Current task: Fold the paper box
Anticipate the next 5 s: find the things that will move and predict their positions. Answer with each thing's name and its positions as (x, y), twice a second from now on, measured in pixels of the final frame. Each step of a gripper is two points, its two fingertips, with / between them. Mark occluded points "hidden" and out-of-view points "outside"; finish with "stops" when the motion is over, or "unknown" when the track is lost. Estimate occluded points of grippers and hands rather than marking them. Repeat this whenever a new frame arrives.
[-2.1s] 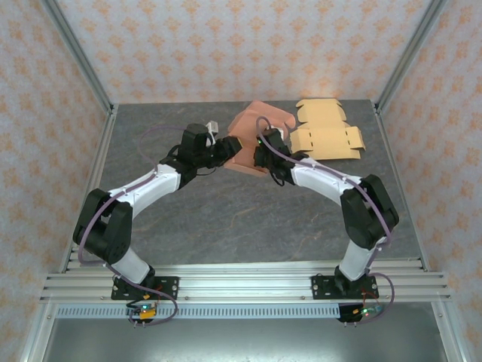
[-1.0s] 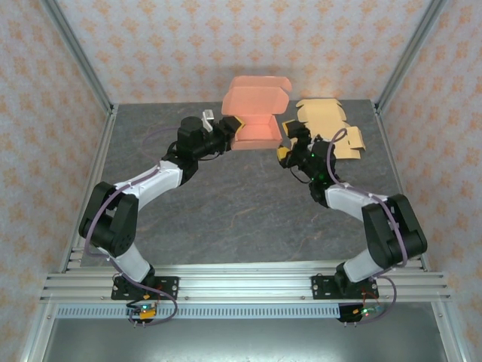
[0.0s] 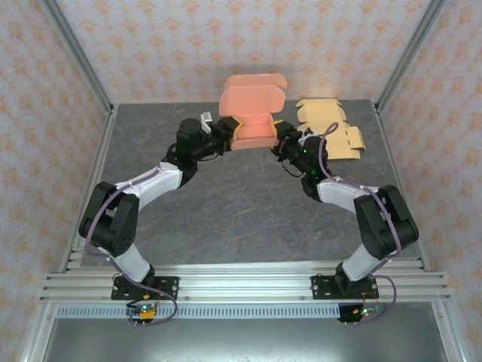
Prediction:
pink paper box: (253, 114) (256, 118) (257, 134) (256, 152) (254, 164) (247, 165) (245, 166) (242, 166) (245, 171) stops
robot's left gripper: (241, 132)/(242, 123) (243, 135)/(244, 127) (242, 145)/(246, 138) (242, 168)/(251, 161) (230, 172)/(244, 166) (216, 175)/(234, 171) (213, 156)/(231, 156) (217, 160)/(225, 160) (225, 176)/(233, 176) (211, 178)/(227, 177) (199, 161)/(217, 144)
robot's right gripper: (272, 124)/(270, 132) (276, 131)/(278, 142) (283, 136)/(293, 148) (284, 155)/(302, 157) (278, 154)/(296, 154) (274, 155)/(289, 155) (267, 151)/(279, 149) (259, 154)/(264, 154) (260, 169)/(264, 169) (263, 176)/(274, 176) (284, 122)/(293, 143)

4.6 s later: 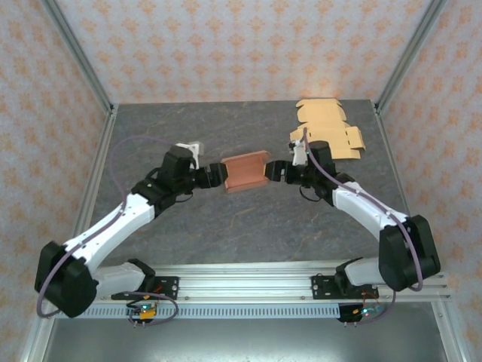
pink paper box: (246, 172) (246, 173) (247, 173) (246, 174) (242, 177) (238, 179) (242, 179) stops
robot's left gripper: (205, 172)/(225, 169) (205, 161)/(220, 144) (222, 162)/(229, 145) (222, 165)/(230, 149) (215, 168)/(226, 148) (211, 176)/(223, 157) (221, 178)/(232, 161) (221, 180)/(230, 170) (219, 183)/(228, 176) (214, 184)/(224, 178) (210, 180)/(223, 174)
robot's right gripper: (265, 169)/(279, 170) (280, 123)/(287, 145) (266, 138)/(272, 155) (262, 146)/(268, 162) (258, 149)/(263, 164) (254, 151)/(259, 166) (253, 153)/(258, 167) (256, 167)/(262, 178) (258, 166)/(268, 182) (265, 163)/(277, 176) (256, 158)/(271, 161)

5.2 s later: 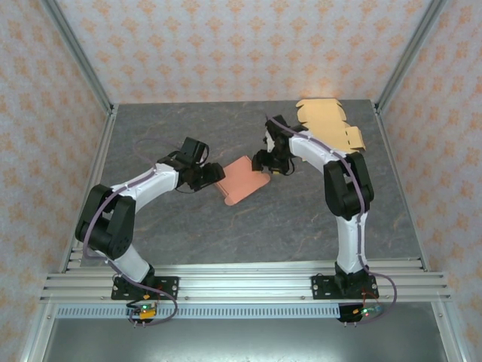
pink paper box: (242, 180) (242, 181) (246, 178) (248, 176) (246, 175) (243, 174) (243, 175) (250, 179) (256, 183) stops
robot's left gripper: (208, 183)/(221, 177) (211, 193)/(224, 188) (218, 188)/(228, 184) (223, 185)/(229, 182) (222, 185)/(226, 183) (219, 185)/(225, 183) (200, 177)/(215, 173) (222, 183)/(235, 201) (239, 186)/(248, 206) (246, 182)/(251, 193) (245, 182)/(250, 193)
robot's right gripper: (256, 170)/(271, 172) (255, 168)/(271, 170) (259, 170)/(277, 171) (266, 151)/(283, 157) (251, 163)/(269, 170) (245, 166)/(253, 171) (245, 169)/(252, 175) (260, 168)/(266, 178) (262, 174)/(268, 185) (262, 165)/(270, 183) (282, 165)/(297, 170)

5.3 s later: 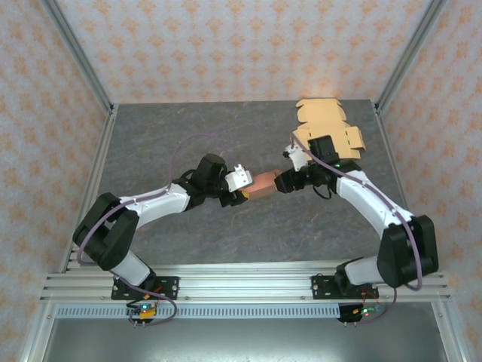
pink paper box: (258, 186) (258, 186) (255, 184) (251, 181) (247, 177) (245, 169) (243, 163) (242, 169) (239, 170) stops
robot's left gripper: (244, 183)/(248, 195) (243, 184)/(247, 196) (244, 185)/(247, 196) (241, 180)/(247, 192) (226, 166)/(242, 180) (205, 161)/(225, 167) (209, 149)/(224, 152) (212, 151)/(225, 155) (216, 155)/(224, 158) (220, 159)/(221, 160) (223, 161)/(223, 161)
robot's right gripper: (276, 182)/(287, 175) (274, 175)/(282, 168) (273, 171)/(276, 167) (272, 168)/(273, 168) (271, 170)/(272, 170) (272, 170)/(273, 170) (267, 165)/(268, 165) (264, 165)/(266, 164) (261, 166)/(263, 164) stops

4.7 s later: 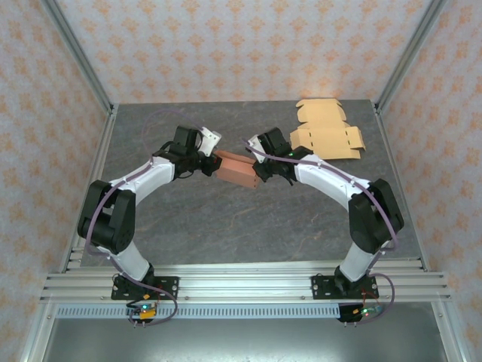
robot's left gripper: (221, 161)/(221, 161) (219, 160)/(222, 161) (204, 153)/(215, 157) (212, 145)/(221, 151) (215, 151)/(221, 155) (214, 154)/(218, 158) (213, 158)/(215, 159) (219, 160)/(219, 160) (218, 162)/(218, 162) (218, 162)/(218, 162) (222, 165)/(222, 165)
robot's right gripper: (259, 166)/(261, 165) (256, 163)/(259, 162) (259, 164)/(260, 164) (258, 166)/(258, 166) (257, 167)/(258, 166) (258, 166)/(258, 166) (257, 166)/(258, 165) (260, 164)/(261, 164) (259, 158)/(261, 159) (259, 156)/(261, 156) (264, 161)/(265, 161)

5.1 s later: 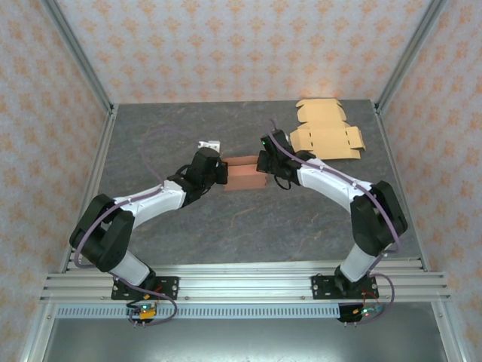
robot's left gripper: (223, 165)/(223, 165) (224, 167)/(225, 167) (225, 167)/(225, 167) (225, 171)/(225, 171) (223, 171)/(224, 171) (224, 170)/(224, 170) (225, 170)/(225, 170) (227, 168)/(227, 168) (218, 172)/(233, 177) (204, 152)/(217, 150) (209, 170)/(220, 169)
robot's right gripper: (264, 161)/(266, 162) (266, 162)/(269, 163) (267, 165)/(270, 165) (268, 167)/(273, 169) (266, 168)/(274, 170) (265, 190)/(280, 169) (268, 188)/(270, 165) (264, 178)/(263, 165) stops

